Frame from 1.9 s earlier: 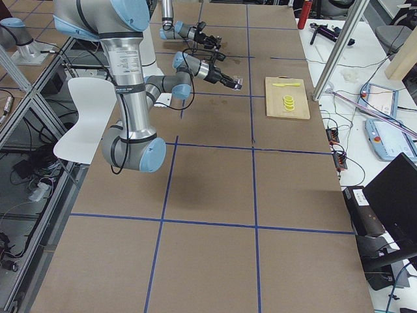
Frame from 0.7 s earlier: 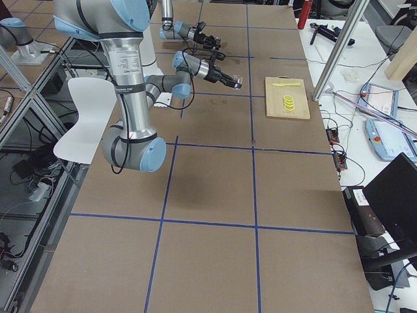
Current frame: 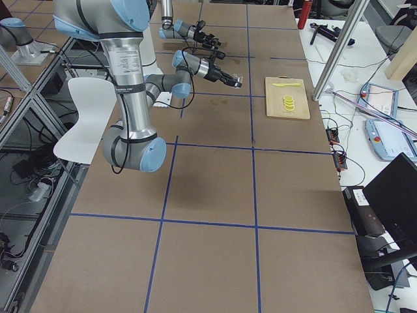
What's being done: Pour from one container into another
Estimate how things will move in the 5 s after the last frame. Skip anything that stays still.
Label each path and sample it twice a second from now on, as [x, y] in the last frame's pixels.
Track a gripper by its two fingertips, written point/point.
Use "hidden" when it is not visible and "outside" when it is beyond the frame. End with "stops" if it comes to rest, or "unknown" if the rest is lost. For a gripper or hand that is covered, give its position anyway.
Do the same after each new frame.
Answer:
small clear glass cup: [238, 81] [238, 80] [238, 80] [238, 81] [238, 81] [236, 89] [235, 97] [233, 107] [231, 127] [227, 132] [223, 138]
robot's left gripper: [217, 50]/[215, 54] [217, 49]/[214, 53] [217, 46]/[213, 53] [217, 43]/[213, 49] [217, 39]/[212, 45] [222, 34]/[217, 40] [235, 26]/[230, 32] [244, 18]/[239, 25] [251, 15]/[247, 22] [248, 17]/[244, 22] [247, 16]/[244, 21]
robot's right gripper: [238, 83]/[241, 86] [238, 83]/[241, 86] [238, 83]/[241, 86] [238, 83]/[241, 86] [238, 83]/[241, 86] [238, 85]/[241, 88] [237, 92]/[240, 96] [236, 109]/[238, 115] [234, 127]/[236, 133] [231, 131]/[232, 137] [227, 139]/[228, 146]

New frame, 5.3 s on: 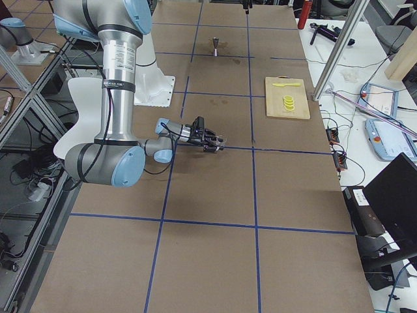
small clear glass cup: [220, 142] [219, 142] [216, 143] [214, 145] [212, 146] [210, 147] [209, 148] [208, 148] [208, 148] hidden hidden
robot's right gripper: [223, 142]/[224, 149] [221, 142]/[221, 148] [219, 144]/[220, 151] [218, 144]/[218, 151] [216, 145]/[217, 152] [213, 145]/[214, 154] [210, 142]/[212, 155] [208, 139]/[209, 153] [201, 139]/[203, 153] [194, 140]/[197, 155] [199, 150]/[201, 167]

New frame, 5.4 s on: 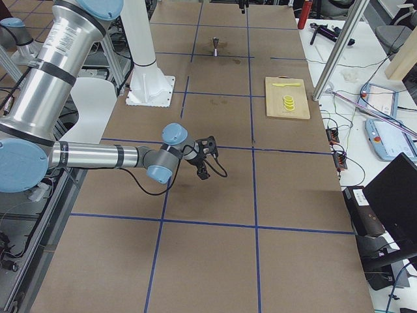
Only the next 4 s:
robot's left gripper: [243, 13]/[240, 19] outside/[242, 5] outside/[237, 4] [236, 3]/[233, 8] [239, 3]/[234, 8] stops
robot's right gripper: [208, 162]/[212, 180] [222, 171]/[227, 190] [220, 176]/[224, 197] [223, 172]/[227, 194] [225, 172]/[228, 194] [225, 173]/[227, 195] [226, 171]/[228, 193] [227, 166]/[230, 187] [227, 164]/[230, 186]

